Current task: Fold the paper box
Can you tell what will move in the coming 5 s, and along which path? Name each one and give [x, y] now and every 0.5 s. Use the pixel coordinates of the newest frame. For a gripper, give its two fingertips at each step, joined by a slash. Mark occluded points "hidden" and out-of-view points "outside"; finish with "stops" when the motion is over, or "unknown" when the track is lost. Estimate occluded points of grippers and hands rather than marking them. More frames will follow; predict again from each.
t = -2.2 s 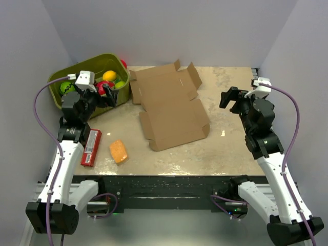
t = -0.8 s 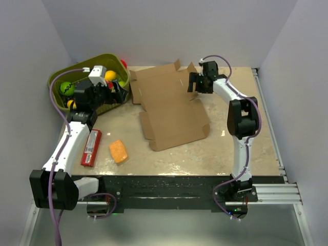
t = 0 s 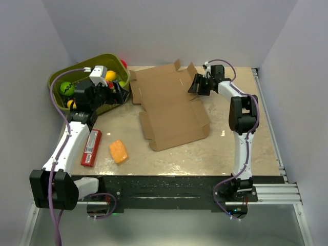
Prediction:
brown cardboard box: [170, 106] [170, 109] [174, 117] [179, 120] [186, 111] [186, 108] [181, 112] [177, 116] [176, 119] [176, 117] [180, 115]
robot's left gripper: [114, 90]/[128, 91] [116, 90]/[131, 92] [119, 90]/[133, 93] [126, 92]/[140, 96] [128, 89]/[140, 94] [128, 86]/[137, 90] [131, 84]/[139, 88] [132, 81]/[139, 87] [134, 85]/[135, 87] [135, 91]/[135, 91] [134, 95]/[134, 95]
robot's right gripper: [189, 91]/[197, 93] [194, 96]/[194, 96] [197, 97]/[197, 97] [204, 110]/[204, 110] [206, 101]/[207, 101] [206, 97]/[206, 97] [201, 99]/[201, 99] [203, 102]/[203, 102] [203, 102]/[203, 102] [203, 100]/[203, 100] [197, 102]/[208, 99]

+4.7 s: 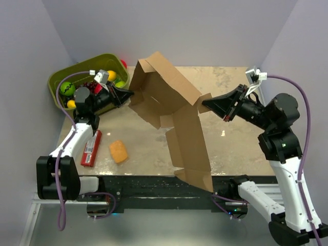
brown cardboard box: [176, 116] [182, 115] [184, 114] [181, 111] [181, 112] [181, 113] [180, 115] [175, 132] [175, 134] [173, 137] [172, 140]
robot's left gripper: [134, 92]/[134, 92] [132, 93]/[132, 93] [133, 88]/[133, 88] [133, 92]/[133, 92] [134, 96]/[134, 96] [134, 96]/[134, 96] [135, 96]/[135, 96] [128, 88]/[141, 96] [133, 91]/[141, 97] [139, 95]/[140, 96] [142, 97]/[142, 97]
robot's right gripper: [203, 100]/[203, 100] [202, 100]/[217, 100] [226, 95]/[247, 97] [213, 88]/[231, 84] [178, 85]/[195, 76] [176, 79]/[191, 70] [181, 75]/[183, 74] [198, 92]/[198, 91] [201, 95]/[201, 95] [202, 95]/[202, 95] [202, 99]/[203, 99]

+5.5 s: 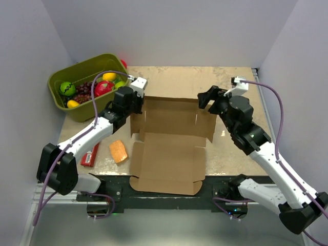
brown cardboard box: [170, 143] [169, 142] [168, 141] [171, 141] [174, 139] [177, 136] stops
robot's left gripper: [142, 101]/[142, 101] [142, 99]/[142, 99] [142, 100]/[142, 100] [145, 100]/[145, 100] [145, 101]/[151, 103] [143, 117]/[149, 119] [135, 115]/[138, 115] [136, 106]/[137, 106] [140, 106]/[142, 106] [150, 117]/[151, 117] [153, 121]/[155, 121]
robot's right gripper: [199, 94]/[214, 97] [167, 103]/[175, 109] [171, 97]/[175, 108] [176, 96]/[179, 105] [178, 101]/[178, 102] stops

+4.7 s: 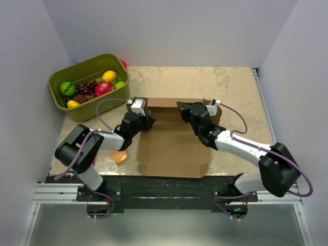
brown cardboard box: [175, 135] [176, 135] [176, 136] [176, 136] [176, 136] [176, 137] [177, 137] [178, 137] [179, 137] [179, 139] [177, 142]
robot's left gripper: [153, 119]/[154, 119] [149, 118]/[152, 118] [141, 121]/[143, 121] [152, 119]/[154, 119] [141, 120]/[150, 122] [125, 122]/[136, 122] [136, 114]/[137, 114] [138, 114]/[138, 114] [144, 117]/[144, 117] [141, 115]/[141, 115] [139, 114]/[139, 114]
robot's right gripper: [178, 103]/[178, 103] [178, 103]/[179, 104] [179, 104]/[179, 104] [179, 104]/[179, 104] [180, 104]/[180, 105] [181, 105]/[181, 105] [181, 105]/[181, 105] [182, 104]/[182, 104] [183, 103]/[183, 103] [180, 103]/[184, 110] [177, 110]/[185, 116]

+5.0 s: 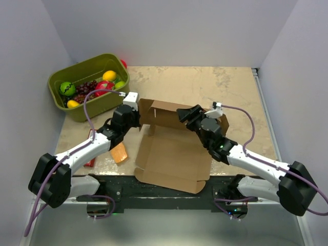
robot's left gripper: [139, 115]/[139, 115] [140, 113]/[140, 113] [139, 113]/[139, 113] [140, 115]/[140, 115] [141, 120]/[141, 120] [140, 121]/[140, 121] [141, 121]/[141, 121] [141, 121]/[141, 121] [143, 121]/[143, 121] [145, 124]/[153, 127] [131, 114]/[144, 118]
robot's right gripper: [178, 110]/[187, 115] [175, 113]/[187, 115] [147, 135]/[151, 134] [146, 142]/[148, 142] [145, 141]/[149, 140] [145, 130]/[158, 129] [161, 107]/[173, 114] [171, 102]/[180, 110] [176, 110]/[180, 114] [177, 109]/[179, 111] [178, 109]/[179, 110]

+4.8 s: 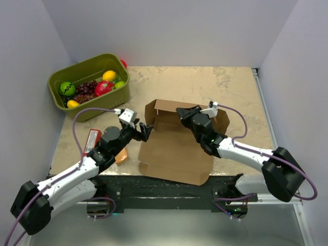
brown cardboard box: [180, 140] [181, 140] [181, 139] [182, 138] [182, 136] [184, 133] [184, 132] [184, 131] [184, 131] [183, 131] [179, 133]
robot's left gripper: [139, 119]/[152, 125] [128, 115]/[141, 117] [142, 115]/[151, 121] [147, 113]/[154, 118] [152, 113]/[157, 116] [156, 111]/[160, 113] [154, 112]/[162, 117] [153, 111]/[161, 116] [156, 110]/[160, 113] [156, 109]/[159, 111] [153, 109]/[155, 110]

